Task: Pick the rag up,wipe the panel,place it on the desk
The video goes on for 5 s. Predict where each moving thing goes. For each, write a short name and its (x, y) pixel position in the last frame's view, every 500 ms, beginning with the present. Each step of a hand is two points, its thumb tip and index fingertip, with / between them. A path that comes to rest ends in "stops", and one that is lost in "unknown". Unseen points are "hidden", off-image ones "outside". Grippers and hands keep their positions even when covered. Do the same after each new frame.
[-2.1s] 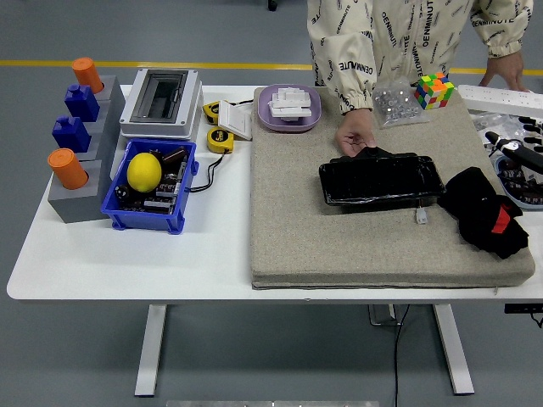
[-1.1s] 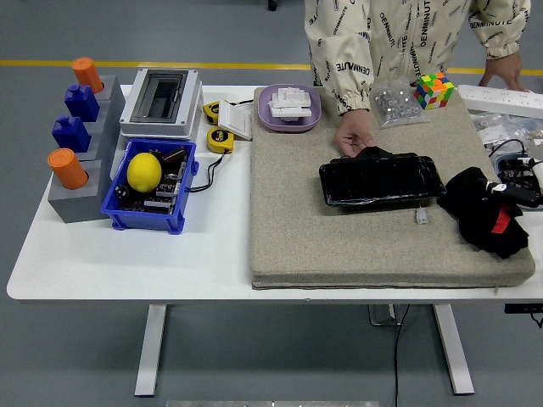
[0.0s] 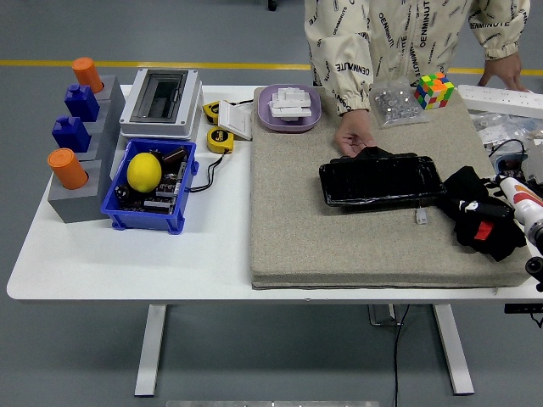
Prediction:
black rag with red strap: (479, 215) (480, 214) (481, 216) (483, 216) (486, 215) (494, 210) (495, 201) (480, 188) (461, 182) (440, 181) (411, 180)
robot hand: (453, 203)/(481, 181) (450, 207)/(481, 183) (456, 207)/(484, 184) (460, 206)/(487, 183) (464, 205)/(491, 180) (473, 200)/(496, 173) (477, 195)/(498, 165) (461, 183)/(480, 152) (443, 177)/(460, 146) (421, 177)/(437, 146) (391, 176)/(405, 144)

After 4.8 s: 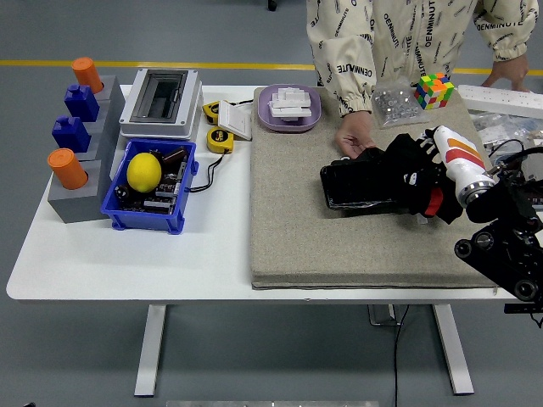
black rag with red strap: (422, 179) (389, 181) (349, 188) (331, 197) (362, 192) (415, 182) (452, 190) (478, 190) (469, 191) (448, 188) (415, 185)
robot hand: (402, 175)/(417, 142) (369, 179)/(381, 148) (328, 190)/(337, 157) (311, 198)/(318, 164) (344, 189)/(355, 156) (395, 179)/(407, 146) (433, 187)/(448, 153) (460, 187)/(478, 154) (449, 187)/(464, 154) (425, 184)/(437, 152) (390, 182)/(399, 149)

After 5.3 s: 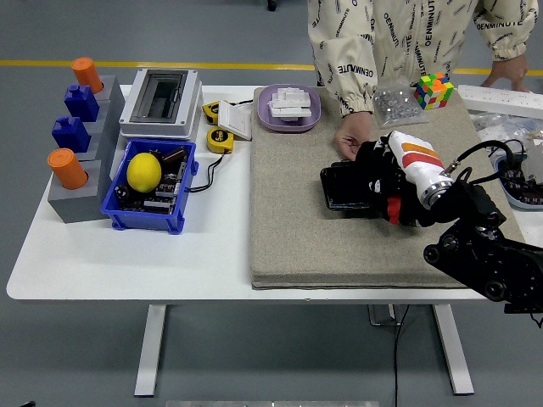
black rag with red strap: (392, 184) (354, 188) (338, 192) (345, 191) (362, 189) (389, 185) (426, 182) (454, 184) (462, 182) (447, 181) (422, 176)
robot hand: (367, 182)/(375, 149) (328, 191)/(334, 156) (311, 196)/(316, 162) (319, 194)/(323, 159) (339, 189)/(344, 155) (367, 183)/(375, 150) (406, 180)/(416, 148) (434, 180)/(446, 148) (441, 179)/(455, 147) (424, 178)/(435, 145) (399, 176)/(408, 143)

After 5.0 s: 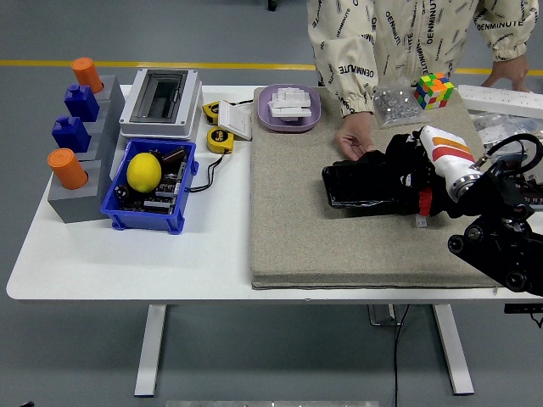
black rag with red strap: (422, 176) (389, 180) (359, 185) (342, 188) (344, 187) (369, 185) (403, 183) (441, 184) (478, 186) (494, 184) (499, 188)
robot hand: (399, 176)/(408, 143) (365, 183)/(372, 149) (336, 191)/(340, 156) (319, 195)/(322, 159) (324, 193)/(326, 157) (349, 189)/(351, 154) (382, 187)/(386, 152) (421, 188)/(428, 153) (460, 190)/(469, 155) (475, 187)/(487, 152) (479, 191)/(490, 155)

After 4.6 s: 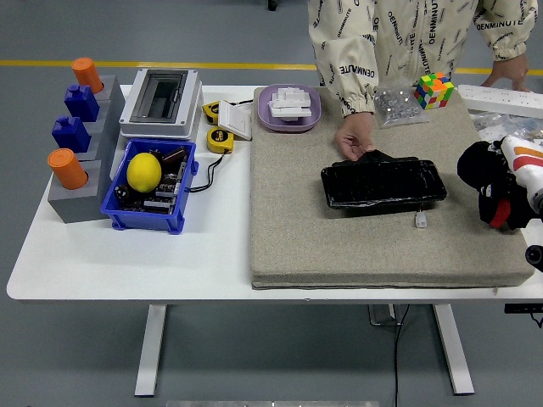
black rag with red strap: (497, 183) (499, 189) (498, 199) (495, 208) (494, 210) (495, 208) stops
robot hand: (478, 187)/(490, 151) (479, 192)/(490, 156) (479, 202)/(489, 167) (475, 211)/(485, 177) (465, 212)/(482, 180) (462, 201)/(484, 173) (472, 187)/(488, 162) (477, 159)/(495, 137) (500, 129)/(505, 109) (538, 126)/(517, 106) (541, 136)/(531, 104)
human hand on the right: (484, 86)/(517, 92) (484, 86)/(517, 92) (484, 86)/(517, 92) (484, 86)/(517, 92) (484, 86)/(517, 92) (484, 86)/(517, 92) (484, 86)/(517, 92) (485, 86)/(517, 91) (505, 78)/(527, 81) (510, 91)/(519, 97) (470, 148)/(484, 163)

